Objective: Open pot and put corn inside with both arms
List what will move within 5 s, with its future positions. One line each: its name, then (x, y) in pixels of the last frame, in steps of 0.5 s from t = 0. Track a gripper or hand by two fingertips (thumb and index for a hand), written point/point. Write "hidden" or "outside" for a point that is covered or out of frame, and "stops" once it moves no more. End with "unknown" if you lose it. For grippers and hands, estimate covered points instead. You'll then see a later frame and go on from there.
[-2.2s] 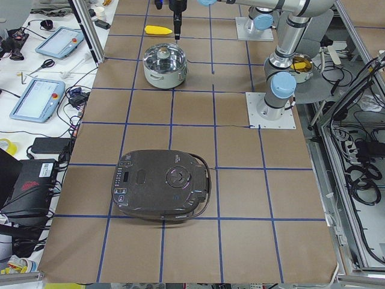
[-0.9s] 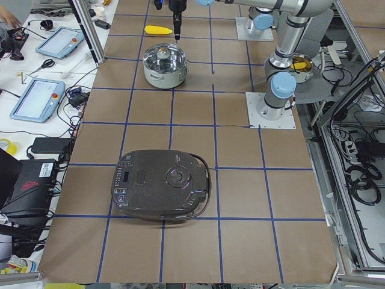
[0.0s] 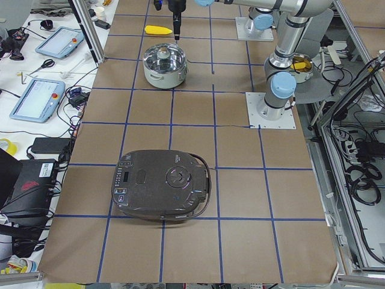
right gripper: (177, 40)/(177, 36) (177, 41)/(177, 36) (177, 41)/(177, 36) (177, 41)/(177, 36) (177, 41)/(177, 36) (177, 41)/(177, 36) (177, 41)/(177, 36) (177, 41)/(177, 36) (177, 41)/(177, 36) (175, 41)/(175, 37) (169, 42)/(169, 37)
human hand: outside outside outside outside outside (19, 28)/(23, 29) (16, 29)/(17, 30) (12, 29)/(11, 31) (11, 30)/(8, 32) (12, 31)/(11, 33) (14, 31)/(14, 34)

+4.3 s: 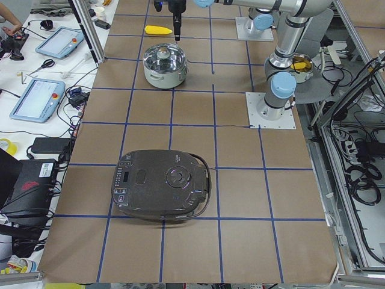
glass pot lid: (164, 57) (164, 57) (164, 57) (164, 57) (164, 57) (164, 57) (163, 56) (162, 55) (160, 61) (158, 79) (159, 98)
yellow corn cob: (158, 30) (158, 30) (158, 30) (158, 30) (158, 30) (158, 30) (158, 29) (158, 27) (158, 24) (158, 20) (158, 24)
right gripper: (177, 41)/(177, 36) (172, 42)/(172, 37) (167, 43)/(167, 38) (164, 46)/(164, 41) (164, 50)/(164, 45) (163, 54)/(163, 49) (162, 54)/(162, 49) (161, 52)/(161, 48) (160, 58)/(160, 54) (157, 77)/(157, 72) (157, 96)/(157, 91)
left gripper: outside outside outside outside outside (158, 32)/(158, 28) (158, 30)/(158, 26) (158, 28)/(158, 24) (158, 25)/(158, 21) (157, 21)/(157, 17) (158, 25)/(158, 20)
human hand: (11, 31)/(9, 33) (13, 31)/(13, 33) (16, 31)/(16, 34) stops

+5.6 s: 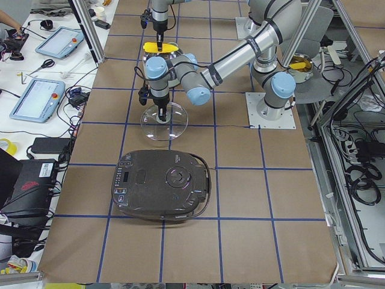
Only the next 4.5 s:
yellow corn cob: (161, 48) (164, 63) hidden hidden hidden hidden hidden (164, 63) stops
right gripper: (162, 120)/(162, 116) (163, 123)/(163, 117) (162, 122)/(162, 116) (161, 122)/(162, 114) (162, 116)/(162, 108) (168, 89)/(168, 83) (174, 63)/(174, 57) (179, 42)/(179, 37) (184, 41)/(184, 35) (186, 40)/(186, 34)

